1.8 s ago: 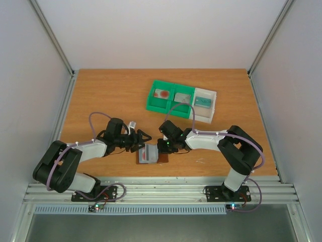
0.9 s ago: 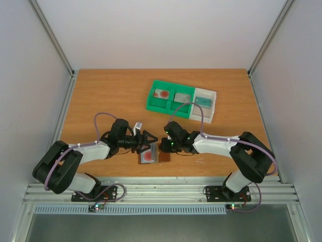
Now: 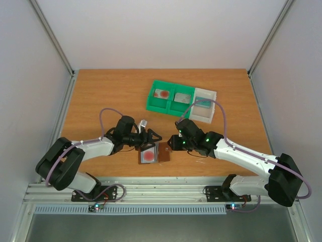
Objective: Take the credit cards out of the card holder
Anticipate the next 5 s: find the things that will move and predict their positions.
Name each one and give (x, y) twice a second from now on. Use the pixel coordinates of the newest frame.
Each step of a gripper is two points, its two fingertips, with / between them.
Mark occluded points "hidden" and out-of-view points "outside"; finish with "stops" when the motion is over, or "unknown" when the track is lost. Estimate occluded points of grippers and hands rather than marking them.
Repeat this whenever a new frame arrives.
white patterned card: hidden hidden (160, 153) (161, 153) (162, 153) (161, 153) (160, 153) (159, 153) (157, 153) (151, 154) (147, 151)
robot's left gripper: (155, 144)/(162, 138) (157, 145)/(163, 139) (156, 145)/(162, 139) (150, 149)/(157, 144) (151, 149)/(157, 145) (152, 148)/(158, 144) (153, 147)/(158, 144) (153, 146)/(153, 146) (151, 147)/(151, 147) (146, 147)/(146, 147) (141, 147)/(141, 146)
robot's right gripper: (169, 142)/(173, 142) (165, 142)/(169, 142) (160, 143)/(163, 144) (161, 149)/(163, 149) (162, 150)/(164, 151) (165, 151)/(166, 152) (162, 151)/(163, 151) (161, 151)/(162, 151) (162, 151)/(163, 151) (162, 151)/(165, 151) (166, 152)/(172, 153)

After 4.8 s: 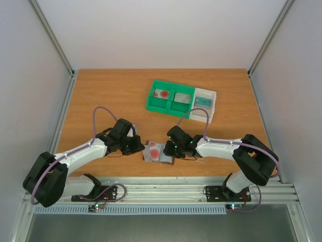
white patterned card: (147, 153) (146, 148) (147, 139) (150, 131) (150, 137) (150, 146) (150, 144) (150, 133) (152, 128) (164, 120) (180, 108)
robot's left gripper: (144, 148)/(144, 148) (139, 144)/(139, 144) (142, 132)/(142, 132) (144, 127)/(144, 127) (145, 133)/(147, 131) (148, 143)/(148, 143) (148, 140)/(148, 140) (147, 126)/(147, 126) (143, 125)/(147, 125) (128, 128)/(142, 129) (123, 134)/(140, 135)
robot's right gripper: (164, 151)/(169, 152) (162, 148)/(169, 149) (154, 138)/(162, 142) (153, 138)/(156, 140) (156, 141)/(156, 141) (158, 152)/(158, 152) (157, 151)/(160, 149) (156, 137)/(157, 137) (158, 136)/(158, 136) (169, 126)/(169, 126) (182, 112)/(182, 112)

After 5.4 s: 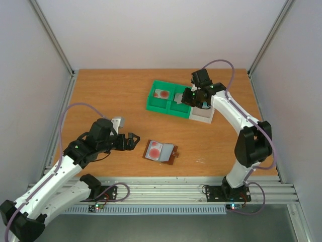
white patterned card: (181, 99) (181, 98) (181, 100) (180, 104) stops
robot's left gripper: (123, 138)/(139, 138) (124, 139)/(140, 140) (124, 140)/(140, 141) (124, 141)/(140, 141) (125, 141)/(141, 141) (135, 148)/(146, 146) (142, 150)/(150, 149) (145, 155)/(149, 154) (144, 157)/(148, 156) (145, 152)/(150, 150) (148, 153)/(151, 152)
robot's right gripper: (184, 101)/(184, 101) (181, 98)/(181, 98) (182, 97)/(182, 98) (184, 97)/(185, 98) (184, 98)/(187, 99) (183, 98)/(187, 100) (169, 127)/(174, 129) (155, 145)/(158, 145) (161, 152)/(164, 152) stops

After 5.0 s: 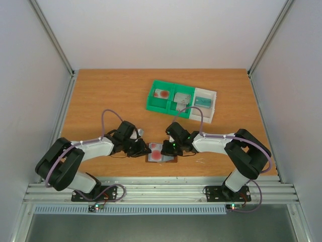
robot's left gripper: (148, 153)/(151, 152) (149, 153)/(151, 153) (149, 153)/(151, 152) (148, 153)/(151, 152) (149, 153)/(149, 153) (148, 153)/(149, 153) (147, 153)/(148, 152) (141, 151)/(146, 149) (145, 150)/(145, 150) stops

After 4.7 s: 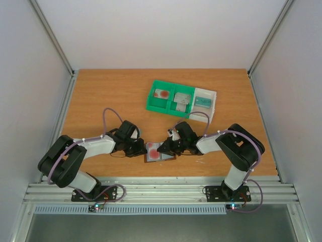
card with red circles: (154, 152) (153, 152) (153, 152) (153, 152) (154, 152) (155, 152) (155, 152) (156, 151) (158, 152) (159, 153) (160, 154)
robot's left gripper: (146, 152)/(147, 152) (144, 152)/(146, 152) (145, 150)/(147, 149) (147, 152)/(148, 151) (148, 151)/(148, 151) (148, 151)/(148, 151) (147, 151)/(148, 151) (147, 151)/(148, 150) (146, 151)/(148, 150) (146, 138)/(151, 137) (150, 145)/(153, 146)
robot's right gripper: (157, 150)/(159, 151) (157, 150)/(159, 151) (158, 150)/(160, 151) (158, 150)/(160, 151) (159, 151)/(159, 151) (160, 152)/(160, 152) (159, 151)/(161, 152) (161, 150)/(161, 150) (167, 148)/(167, 148) (168, 144)/(168, 144) (165, 152)/(165, 152)

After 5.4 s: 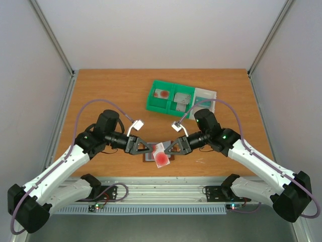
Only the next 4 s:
card with red circles: (160, 155) (160, 155) (160, 154) (155, 130) (150, 114) (149, 112) (149, 113) (155, 104) (161, 96)
robot's left gripper: (150, 149)/(152, 150) (150, 149)/(152, 150) (152, 148)/(152, 148) (148, 130)/(148, 130) (140, 113)/(140, 113) (139, 113)/(139, 113) (137, 116)/(139, 114) (126, 128)/(139, 124) (124, 137)/(141, 136)
robot's right gripper: (165, 152)/(165, 152) (165, 152)/(165, 152) (165, 151)/(168, 150) (164, 137)/(170, 139) (157, 123)/(158, 125) (156, 119)/(157, 121) (155, 119)/(156, 119) (161, 109)/(161, 109) (166, 98)/(166, 98)

